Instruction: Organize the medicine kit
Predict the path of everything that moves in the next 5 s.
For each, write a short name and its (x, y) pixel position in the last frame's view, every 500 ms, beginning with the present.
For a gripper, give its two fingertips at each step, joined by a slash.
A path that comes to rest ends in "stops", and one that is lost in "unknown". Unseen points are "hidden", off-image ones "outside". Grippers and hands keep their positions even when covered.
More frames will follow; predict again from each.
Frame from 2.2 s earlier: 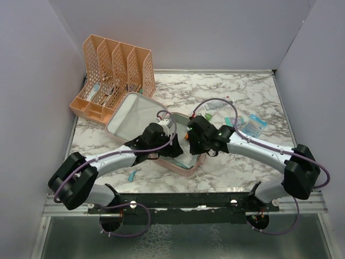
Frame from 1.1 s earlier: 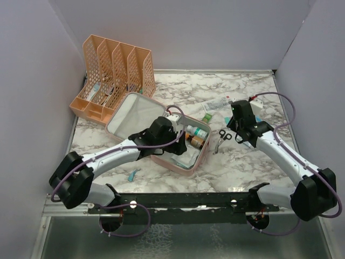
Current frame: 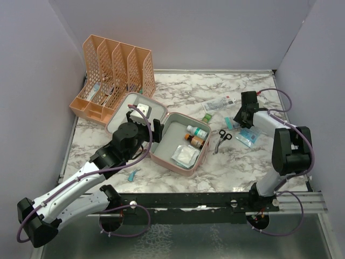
small clear packet with teal header: (234, 122) (234, 122) (234, 121) (233, 120) (229, 119) (211, 117) (193, 144) (184, 158) stops
robot's left gripper: (148, 120)/(163, 125) (148, 120)/(163, 125) (149, 121)/(164, 126) (149, 121)/(164, 126) (150, 121)/(165, 126) (148, 112)/(164, 116) (141, 111)/(158, 115) (137, 111)/(154, 114) stops
robot's right gripper: (238, 121)/(244, 124) (239, 121)/(244, 124) (237, 119)/(240, 120) (237, 118)/(239, 119) (234, 116)/(235, 117) (213, 115)/(214, 115) (189, 146)/(191, 146) (187, 153)/(188, 152) (192, 155)/(194, 155) (189, 156)/(194, 155) (192, 142)/(202, 143)

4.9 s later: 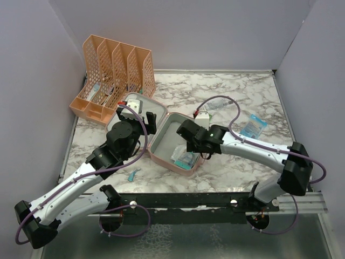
small teal sachet: (133, 175) (133, 175) (133, 175) (133, 175) (133, 175) (133, 175) (133, 175) hidden (141, 174) (140, 170) (140, 166)
robot's left gripper: (138, 111)/(155, 114) (137, 111)/(154, 114) (137, 112)/(154, 115) (141, 113)/(157, 117) (148, 123)/(164, 125) (143, 148)/(157, 146) (132, 169)/(145, 164) (129, 175)/(142, 170) (138, 172)/(143, 170) (139, 170)/(140, 170) (138, 162)/(139, 162)
robot's right gripper: (191, 146)/(200, 146) (223, 124)/(232, 127) (245, 126)/(253, 131) (234, 129)/(241, 133) (232, 128)/(239, 131) (222, 125)/(229, 128) stops

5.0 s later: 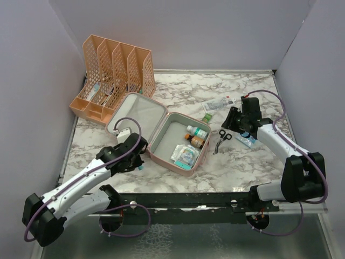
small teal sachet: (140, 166) hidden hidden hidden hidden hidden (172, 126) stops
robot's left gripper: (138, 162)/(139, 162) (147, 138)/(148, 138) (173, 127)/(174, 127) (172, 131)/(172, 131) (173, 124)/(174, 126) (171, 124)/(174, 125) (162, 114)/(166, 116) (143, 111)/(154, 114) (134, 110)/(148, 112) stops
robot's right gripper: (223, 126)/(229, 128) (223, 125)/(230, 127) (224, 126)/(230, 129) (223, 128)/(230, 131) (223, 129)/(230, 132) (222, 129)/(229, 132) (215, 123)/(222, 126) (206, 112)/(218, 117) (201, 113)/(213, 117) (208, 120)/(215, 122) (209, 120)/(216, 121)

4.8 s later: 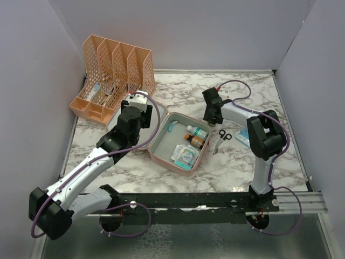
small green box: (212, 122) (212, 122) (212, 122) (213, 124) (213, 123) (211, 119) (204, 112) (182, 127) (177, 131) stops
robot's right gripper: (209, 120)/(216, 122) (211, 117)/(217, 119) (210, 113)/(221, 116) (211, 121)/(218, 123) (211, 121)/(217, 123) (209, 115)/(214, 116) (202, 107)/(207, 109) (177, 128)/(181, 129) (174, 124)/(178, 127) (175, 127)/(180, 129) (170, 125)/(179, 128)

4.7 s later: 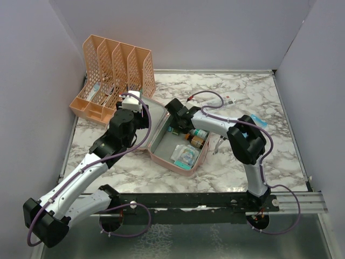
robot's left gripper: (133, 109)/(147, 111) (133, 109)/(147, 111) (135, 110)/(148, 112) (137, 111)/(152, 114) (137, 110)/(153, 114) (130, 116)/(149, 117) (104, 126)/(120, 117) (99, 122)/(113, 113) (107, 125)/(117, 116) (114, 117)/(119, 112) (121, 113)/(125, 110)
robot's right gripper: (174, 126)/(181, 130) (173, 123)/(182, 126) (203, 116)/(213, 118) (246, 124)/(254, 129) (249, 127)/(256, 133) (242, 128)/(249, 132) (237, 125)/(243, 129) (233, 125)/(239, 129) stops

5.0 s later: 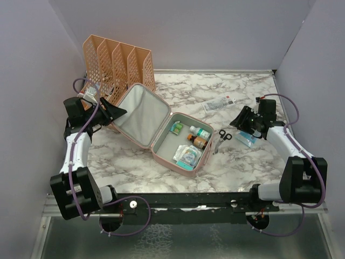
pink medicine case: (163, 131) (164, 129) (160, 128) (159, 128) (162, 128) (164, 128) (166, 128) (169, 128) (173, 128) stops
small clear packet with teal header: (189, 160) (189, 160) (183, 157) (181, 156) (181, 156) (181, 156) (182, 156) (183, 156) stops
small teal sachet: (174, 126) (175, 126) (168, 125) (165, 124) (166, 124) (167, 124) (168, 124) (172, 123) (176, 123) stops
small green box: (178, 128) (178, 128) (171, 127) (169, 127) (169, 127) (170, 127) (172, 126) (175, 126) (179, 126) stops
blue plastic pouch: (251, 131) (251, 131) (251, 131) (251, 131) (251, 130) (250, 130) (249, 129) (245, 123) (232, 114) (204, 109) (183, 100)
white bottle with teal label: (201, 132) (201, 133) (194, 130) (191, 129) (191, 129) (193, 130) (194, 130) (197, 131) (201, 132) stops
brown bottle with orange cap: (197, 141) (198, 141) (191, 139) (189, 138) (189, 138) (190, 139) (191, 139) (193, 139) (197, 140) stops
white gauze pack: (187, 155) (187, 155) (181, 153) (178, 153) (179, 153) (179, 153) (180, 153) (181, 153) stops
robot's left gripper: (122, 113)/(126, 110) (125, 106)/(127, 105) (119, 106)/(120, 106) (123, 106)/(124, 106) (131, 106)/(132, 106) (136, 107)/(137, 107) (138, 107)/(139, 107) (144, 107)/(145, 107) (148, 104)/(149, 104) stops
robot's right gripper: (231, 124)/(237, 127) (230, 124)/(237, 128) (224, 126)/(231, 129) (217, 134)/(225, 135) (224, 134)/(231, 136) (241, 123)/(248, 126) (243, 127)/(247, 129) (241, 128)/(241, 128) (233, 113)/(234, 113) (205, 108)/(206, 108) (184, 98)/(185, 98)

